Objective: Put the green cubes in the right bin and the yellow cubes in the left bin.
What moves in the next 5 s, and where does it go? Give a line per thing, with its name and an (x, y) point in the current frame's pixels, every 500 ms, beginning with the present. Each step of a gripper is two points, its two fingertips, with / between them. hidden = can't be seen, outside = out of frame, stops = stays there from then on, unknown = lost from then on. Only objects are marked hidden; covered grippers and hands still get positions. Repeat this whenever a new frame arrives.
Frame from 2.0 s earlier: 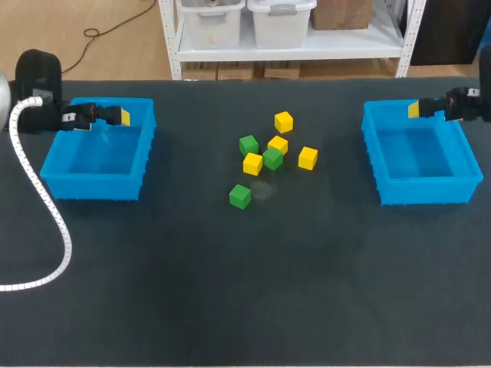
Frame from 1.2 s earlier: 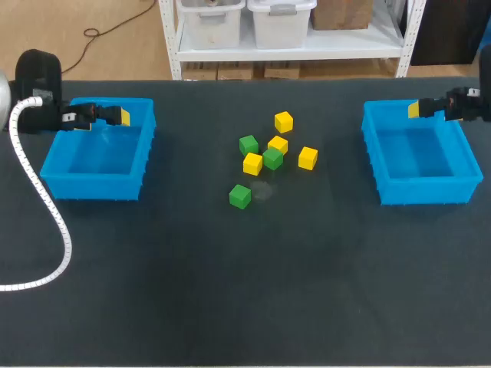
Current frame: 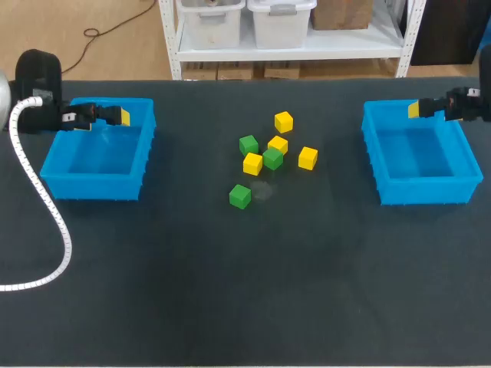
robot's right gripper: (411, 114)/(445, 116) (411, 114)/(445, 116) (399, 106)/(433, 103) (366, 109)/(401, 101) (320, 131)/(354, 116) (276, 163)/(308, 142) (250, 186)/(279, 162) (239, 199)/(267, 174) (230, 206)/(258, 180) (227, 206)/(253, 179) (242, 205)/(257, 189)

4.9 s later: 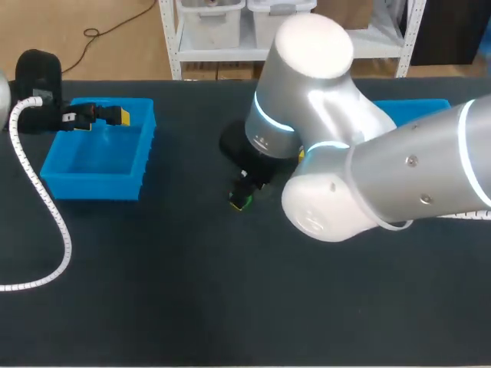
green cube: (240, 196) (240, 195) (281, 147) (328, 114) (383, 104) (416, 108) (415, 133) (414, 148) (414, 148) hidden hidden
robot's right gripper: (239, 206)/(258, 186) (245, 202)/(253, 192) (261, 164)/(270, 153) (348, 107)/(361, 99) (407, 103)/(422, 97) (405, 108)/(432, 100) (349, 108)/(388, 85) (293, 146)/(322, 120) (277, 164)/(301, 141) (272, 174)/(296, 152) (268, 182)/(292, 160)

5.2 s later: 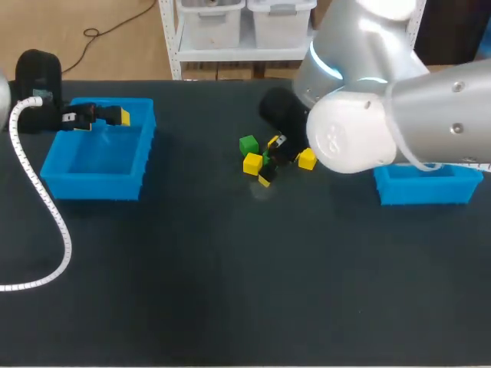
green cube: (273, 158) (273, 158) (273, 158) (273, 158) (273, 158) (273, 158) (273, 158) (272, 154) (329, 129) (389, 102) (396, 114)
robot's right gripper: (266, 182)/(290, 160) (264, 178)/(287, 154) (266, 180)/(290, 156) (269, 174)/(293, 150) (267, 174)/(291, 151) (267, 173)/(292, 151) (271, 167)/(286, 155) (274, 162)/(283, 154) (306, 123)/(317, 117) (384, 101)/(398, 97) (395, 119)/(413, 115)

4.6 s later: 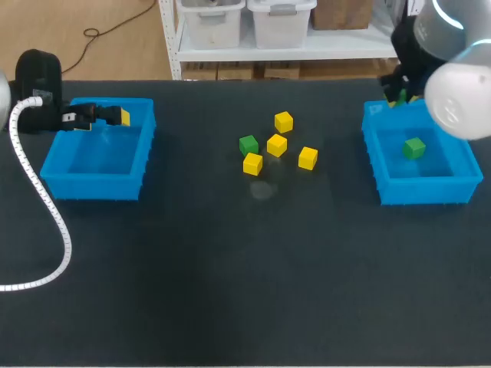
green cube: (401, 97) (395, 118) (389, 140) (387, 149) (387, 149) (387, 149) hidden hidden (387, 149) stops
green cube: (249, 146) (249, 146) (249, 146) (249, 146) (249, 146) (249, 146) (248, 146) (246, 145) (272, 112) (351, 87) (397, 103)
robot's right gripper: (392, 103)/(406, 100) (389, 115)/(411, 110) (307, 107)/(340, 90) (255, 120)/(285, 105) (236, 135)/(265, 121) (235, 142)/(264, 127) (233, 154)/(262, 138) (239, 148)/(249, 142) (251, 112)/(262, 106) (350, 75)/(363, 74) (406, 106)/(419, 107)

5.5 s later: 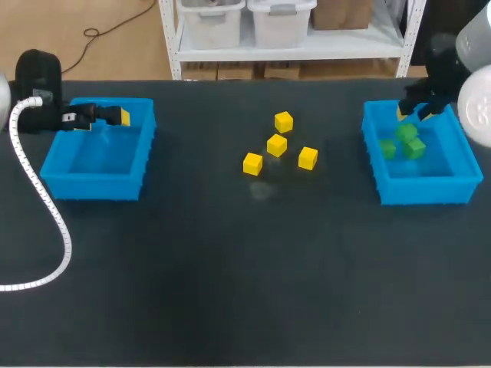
green cube: (407, 133) (398, 128) stops
yellow cube: (252, 164) (252, 164) (252, 164) (252, 164) (252, 164) (252, 164) (252, 164) (252, 164) (235, 141) (171, 108) (114, 108)
robot's left gripper: (90, 126)/(126, 122) (90, 126)/(126, 122) (94, 122)/(131, 121) (157, 121)/(195, 126) (193, 136)/(232, 145) (219, 148)/(256, 161) (228, 156)/(264, 169) (235, 162)/(261, 173) (239, 149)/(251, 154) (158, 102)/(173, 104) (83, 135)/(110, 135)
robot's right gripper: (401, 118)/(419, 117) (391, 119)/(429, 117) stops

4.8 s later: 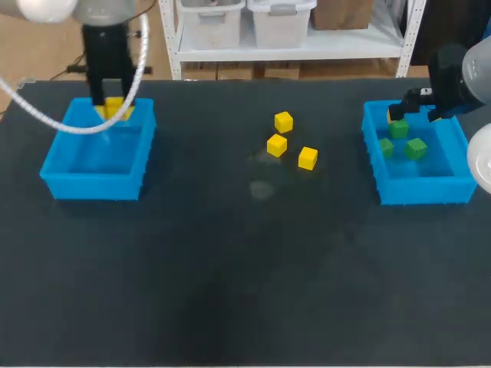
yellow cube: (277, 146) (277, 146) (277, 146) (277, 146) (277, 146) (277, 145) (277, 145) (250, 122) (205, 85) (116, 119) (80, 165)
robot's left gripper: (105, 118)/(121, 119) (97, 116)/(143, 117) (194, 109)/(233, 120) (243, 118)/(276, 134) (250, 130)/(283, 147) (254, 137)/(287, 155) (260, 137)/(287, 152) (262, 133)/(274, 139) (201, 84)/(215, 89) (99, 103)/(115, 105) (125, 101)/(170, 109)

